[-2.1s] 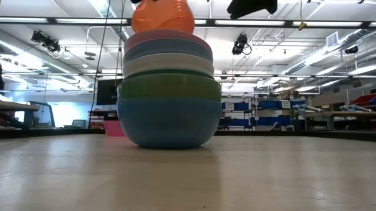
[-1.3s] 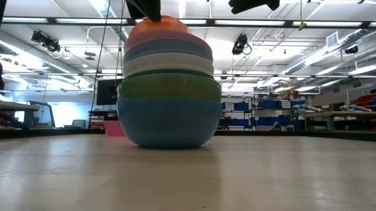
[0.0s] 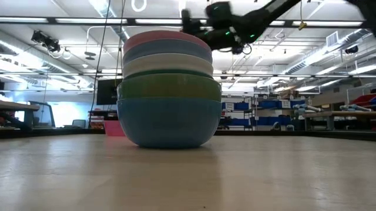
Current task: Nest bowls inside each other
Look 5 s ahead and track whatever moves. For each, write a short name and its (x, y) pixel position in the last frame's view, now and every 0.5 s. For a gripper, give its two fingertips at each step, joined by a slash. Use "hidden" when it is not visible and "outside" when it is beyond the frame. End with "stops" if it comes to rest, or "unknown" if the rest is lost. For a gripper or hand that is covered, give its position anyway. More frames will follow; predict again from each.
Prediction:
robot's left gripper: outside outside (86, 0)/outside (86, 0)/outside (86, 0)/outside outside outside outside outside outside (87, 10)/(87, 8)
robot's right gripper: (162, 46)/(164, 51) (148, 80)/(151, 84) (137, 103)/(141, 106) (138, 105)/(143, 109) (137, 105)/(145, 111) (136, 108)/(144, 113) (135, 114)/(142, 119) (135, 113)/(142, 118) (135, 120)/(142, 126) (135, 117)/(141, 123) (111, 73)/(115, 81)

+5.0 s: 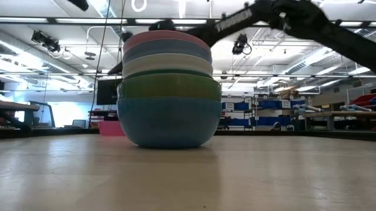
translucent bright pink bowl: (117, 128) (117, 128) (117, 128) (117, 128) (117, 128) (116, 128) (110, 126) (133, 52) (152, 27) (156, 30) hidden
robot's left gripper: (87, 10)/(87, 8) (93, 56)/(95, 57) (108, 84)/(110, 84) (103, 116)/(105, 116) (118, 109)/(120, 108) (114, 121)/(117, 122) (113, 133)/(114, 133) (141, 63)/(141, 63) (159, 8)/(159, 8) (161, 18)/(161, 16) (162, 26)/(161, 12)
robot's right gripper: (111, 73)/(115, 81) outside outside outside outside outside outside outside outside outside outside

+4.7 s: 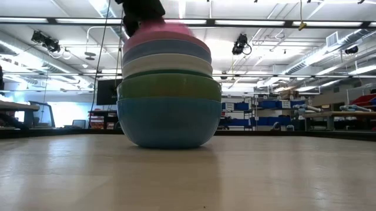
robot's left gripper: (162, 21)/(162, 12) outside outside outside outside outside outside outside (90, 2)/outside (82, 13)/(73, 5) (78, 10)/(69, 2)

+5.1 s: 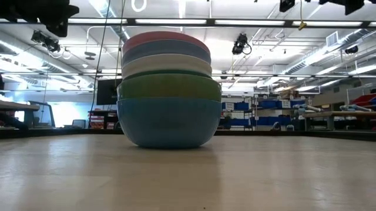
robot's left gripper: (78, 9)/(68, 1) (77, 10)/(68, 1) (78, 11)/(69, 3) (78, 12)/(69, 3) (79, 11)/(70, 1) (79, 4)/outside (91, 33)/(83, 27) (96, 52)/(88, 49) stops
robot's right gripper: outside outside outside outside outside outside/(312, 2) (308, 28)/(299, 35) (303, 51)/(295, 56) (299, 51)/(292, 57) stops

